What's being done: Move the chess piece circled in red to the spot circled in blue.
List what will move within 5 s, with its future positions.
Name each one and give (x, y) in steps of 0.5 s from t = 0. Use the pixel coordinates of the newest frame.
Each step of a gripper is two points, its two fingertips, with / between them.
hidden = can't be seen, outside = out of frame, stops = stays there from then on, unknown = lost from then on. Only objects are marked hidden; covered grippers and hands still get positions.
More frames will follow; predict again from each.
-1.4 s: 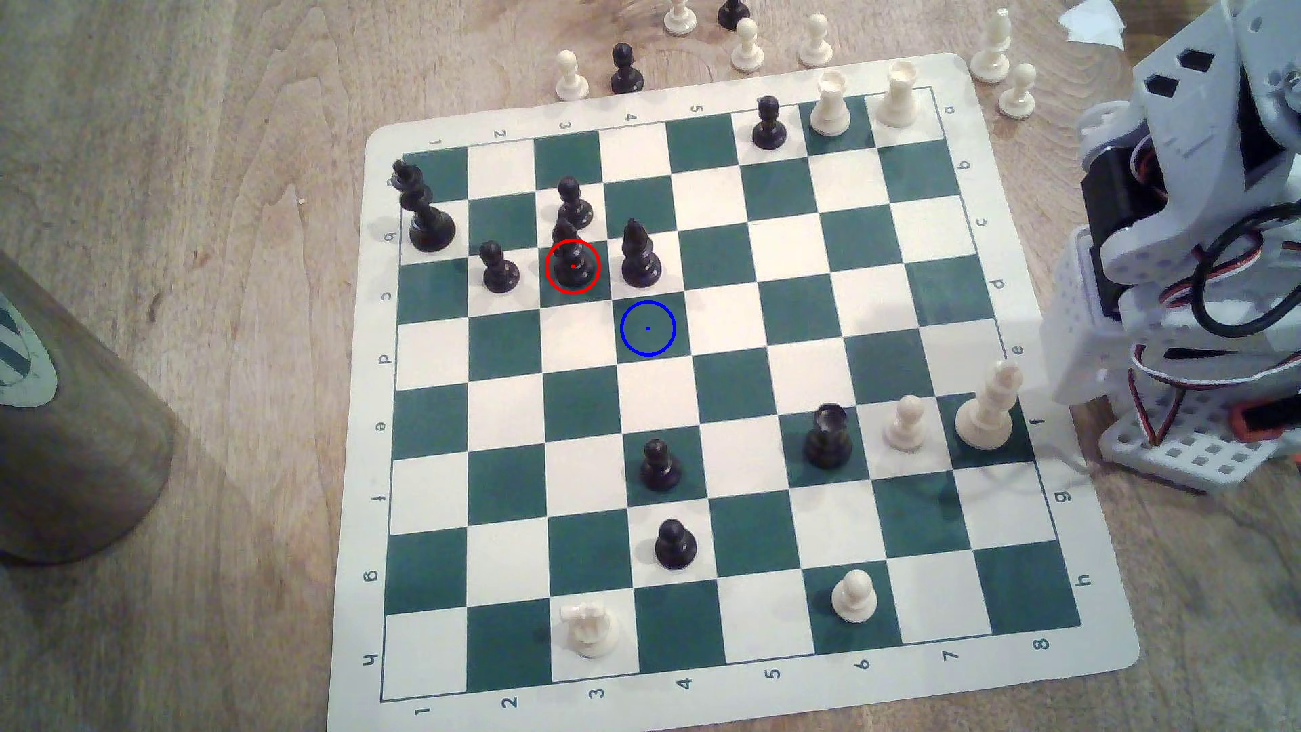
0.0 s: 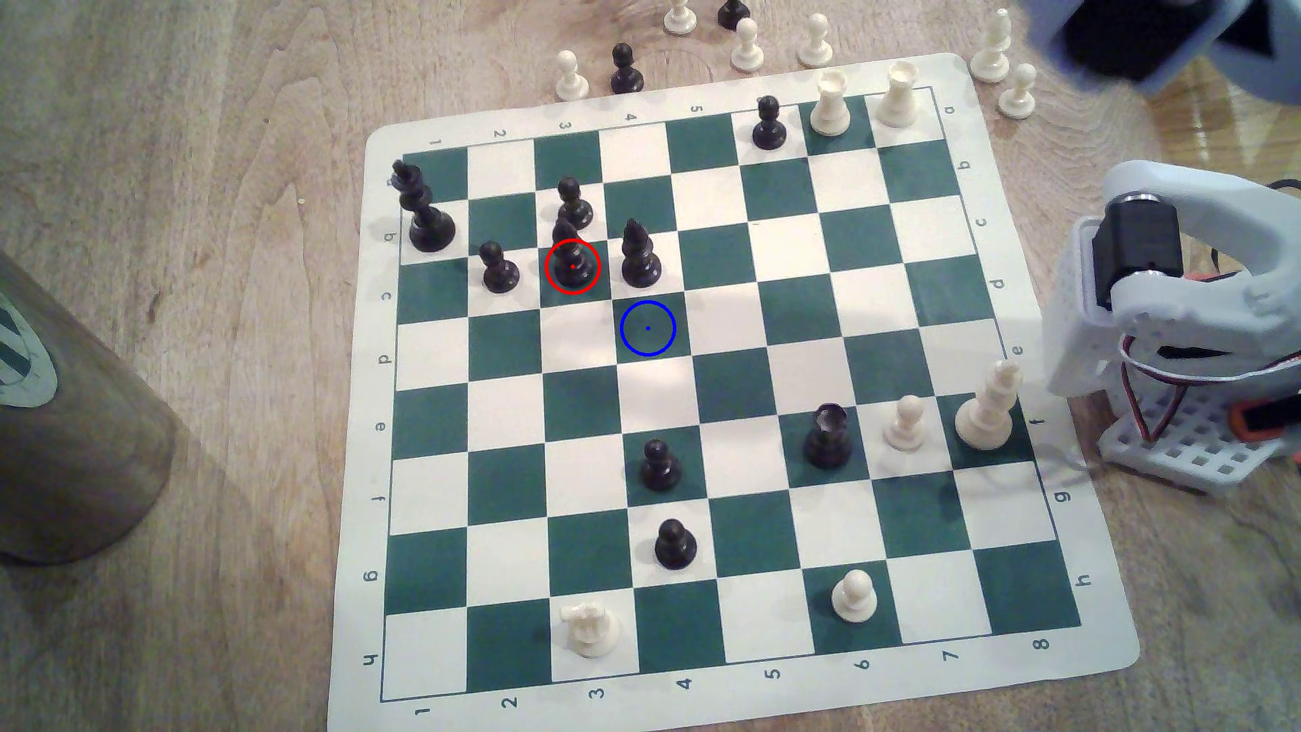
gripper: outside (737, 164)/(736, 165) (635, 231)/(635, 232) (576, 206)/(575, 209) (568, 220)/(566, 225) (572, 238)/(561, 267) (563, 241)/(552, 269) (550, 226)/(540, 250) (551, 226)/(550, 227) (534, 228)/(521, 259) (553, 223)/(540, 252)

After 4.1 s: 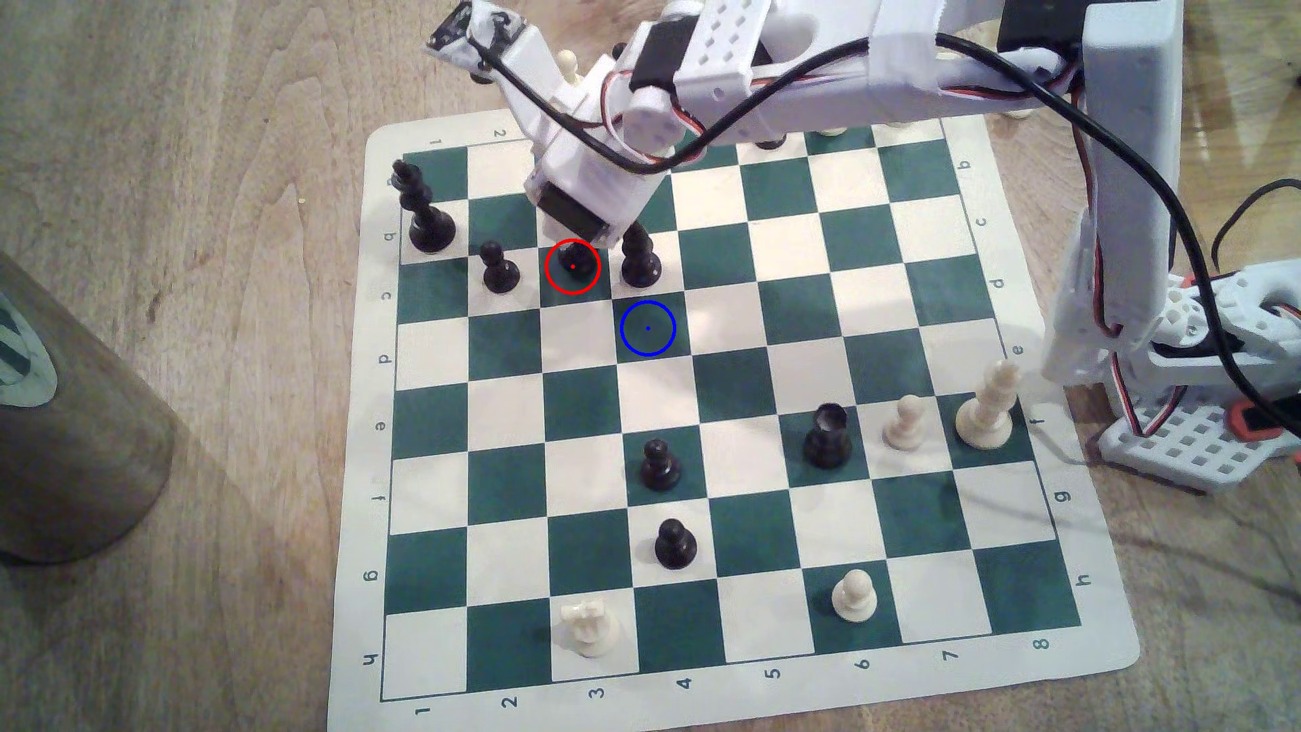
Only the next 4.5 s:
black chess bishop: (575, 250) (576, 250) (577, 250) (577, 254) (576, 249) (580, 246) (638, 291) (646, 308) stops
gripper: (549, 231)/(548, 232) (534, 222)/(519, 254) (559, 226)/(547, 256) (563, 236)/(556, 254) (563, 237)/(557, 252) (546, 206)/(540, 222) (627, 279)/(623, 297) (630, 291)/(626, 308) (630, 305)/(626, 321) (647, 300)/(638, 338)

